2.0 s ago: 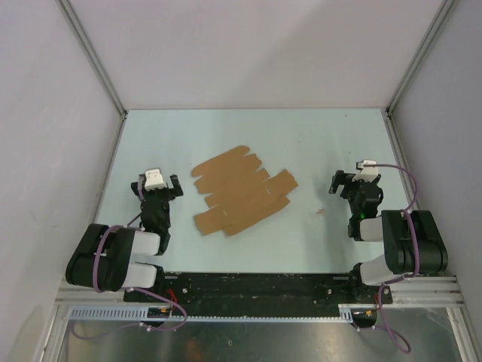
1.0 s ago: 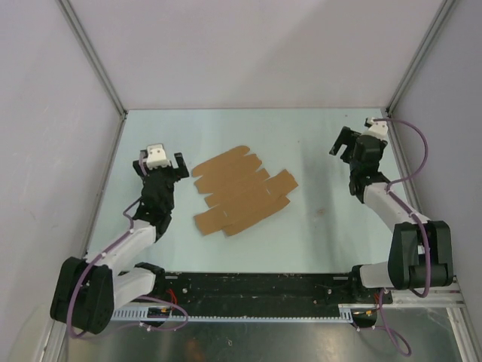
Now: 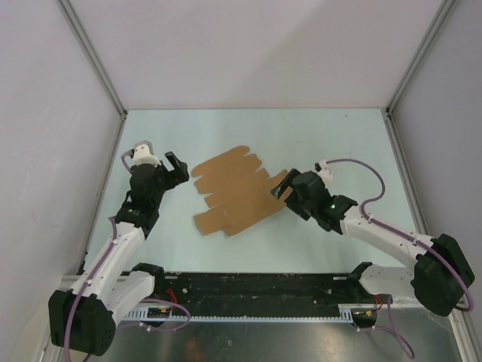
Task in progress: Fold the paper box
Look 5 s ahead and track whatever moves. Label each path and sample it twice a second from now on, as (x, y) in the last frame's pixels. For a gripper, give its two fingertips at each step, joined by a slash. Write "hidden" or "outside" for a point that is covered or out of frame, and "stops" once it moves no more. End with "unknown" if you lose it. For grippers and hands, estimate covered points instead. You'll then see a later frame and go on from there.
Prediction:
brown cardboard box blank: (241, 191) (241, 191) (241, 191) (241, 191) (241, 185) (254, 185) (258, 209) (253, 211) (264, 215) stops
robot's left gripper: (162, 173)/(184, 164) (165, 173)/(187, 166) (166, 173)/(188, 166) (166, 174)/(188, 167) (165, 174)/(186, 166) (168, 175)/(190, 169) (174, 174)/(195, 170) (185, 177)/(206, 176) (185, 179)/(206, 177) (210, 192)/(225, 196) (217, 195)/(232, 199)
robot's right gripper: (273, 191)/(292, 205) (262, 206)/(278, 222) (257, 206)/(266, 219) (257, 209)/(260, 213) (270, 197)/(270, 197) (286, 181)/(286, 181) (287, 188)/(287, 188) (270, 183)/(270, 183) (276, 183)/(276, 183) (276, 185)/(276, 185) (272, 186)/(272, 186)

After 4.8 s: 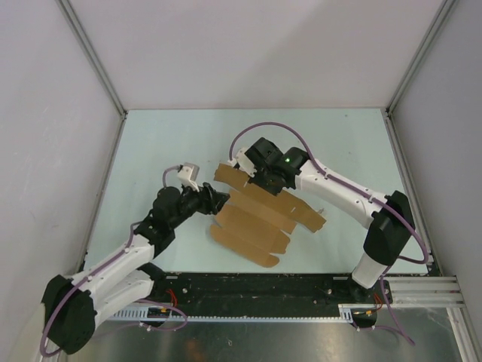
brown cardboard box blank: (264, 216) (261, 215) (260, 215) (261, 215) (262, 216) (262, 219) (261, 221) (262, 224) (262, 226) (263, 230) (263, 231)
robot's left gripper: (216, 191)/(229, 195) (219, 192)/(236, 197) (228, 191)/(239, 194) (232, 193)/(238, 195) (241, 201)/(248, 204) (242, 200)/(250, 203) (243, 200)/(251, 203) (225, 189)/(233, 193) (216, 190)/(222, 190) (224, 176)/(224, 176) (234, 179)/(234, 179)
robot's right gripper: (273, 186)/(273, 186) (272, 186)/(272, 186) (273, 187)/(273, 187) (274, 187)/(274, 187) (275, 188)/(275, 188) (273, 192)/(273, 192) (271, 194)/(271, 194) (272, 194)/(272, 194) (270, 196)/(270, 196) (268, 200)/(268, 200) (267, 200)/(267, 200)

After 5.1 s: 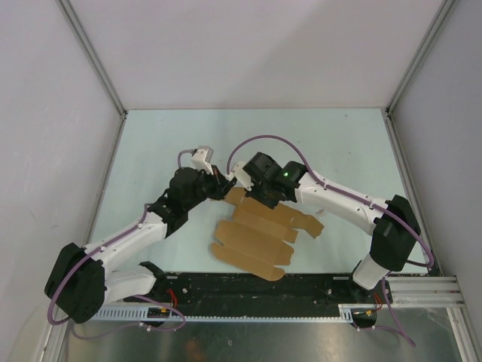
brown cardboard box blank: (263, 231) (263, 231) (263, 231) (262, 231) (262, 231) (263, 230) (267, 225) (271, 220) (274, 218) (277, 220) (279, 223)
robot's left gripper: (235, 181)/(235, 181) (234, 191)/(234, 191) (241, 196)/(241, 196) (245, 199)/(245, 199) (248, 196)/(248, 196) (248, 194)/(248, 194) (224, 198)/(224, 198) (210, 201)/(213, 201) (199, 191)/(207, 190) (204, 193)/(215, 192) (207, 191)/(221, 189)
robot's right gripper: (267, 200)/(267, 200) (267, 200)/(267, 200) (267, 200)/(267, 200) (266, 201)/(266, 201) (266, 202)/(266, 202) (266, 202)/(266, 202) (272, 197)/(272, 197) (278, 185)/(278, 185) (280, 179)/(280, 179) (284, 187)/(284, 187) (280, 190)/(280, 190)

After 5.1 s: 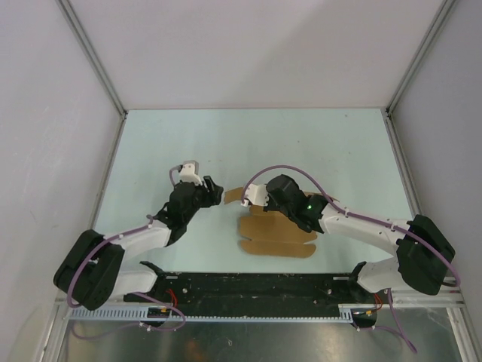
robot's left gripper: (208, 188)/(222, 187) (229, 191)/(233, 192) (242, 203)/(244, 204) (246, 209)/(247, 210) (249, 215)/(252, 217) (245, 212)/(256, 223) (245, 207)/(256, 218) (244, 210)/(255, 220) (246, 209)/(256, 220) (243, 204)/(255, 215) (242, 208)/(254, 219)

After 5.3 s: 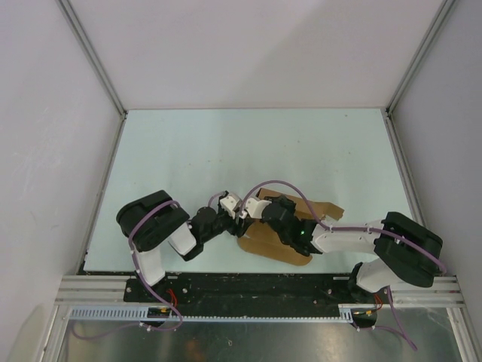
robot's left gripper: (242, 208)/(254, 219) (241, 205)/(254, 216) (247, 199)/(260, 211) (248, 197)/(263, 212) (254, 195)/(268, 209) (258, 197)/(267, 207) (257, 197)/(268, 208) (258, 197)/(268, 208) (258, 197)/(268, 208) (259, 197)/(267, 205) (260, 198)/(265, 202)

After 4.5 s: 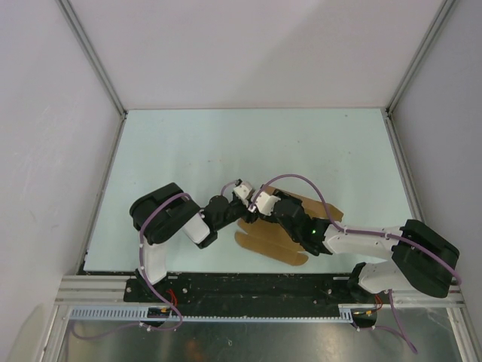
brown cardboard box blank: (283, 225) (283, 225) (282, 225) (276, 230) (274, 232) (273, 233) (273, 233) (272, 233) (261, 227) (248, 218) (245, 215)
robot's left gripper: (259, 197)/(267, 205) (260, 198)/(265, 202) (260, 198)/(265, 203) (261, 198)/(261, 198) (261, 200)/(261, 200) (261, 201)/(261, 201) (261, 201)/(261, 201) (261, 202)/(261, 202) (240, 200)/(240, 200) (215, 196)/(215, 196) (214, 196)/(214, 196)
robot's right gripper: (276, 206)/(284, 194) (275, 209)/(282, 197) (273, 210)/(280, 199) (271, 211)/(278, 200) (269, 210)/(278, 197) (284, 187)/(284, 187) (273, 202)/(273, 202) (271, 204)/(271, 204) (289, 185)/(291, 184) (296, 194)/(305, 192) (285, 197)/(297, 191)

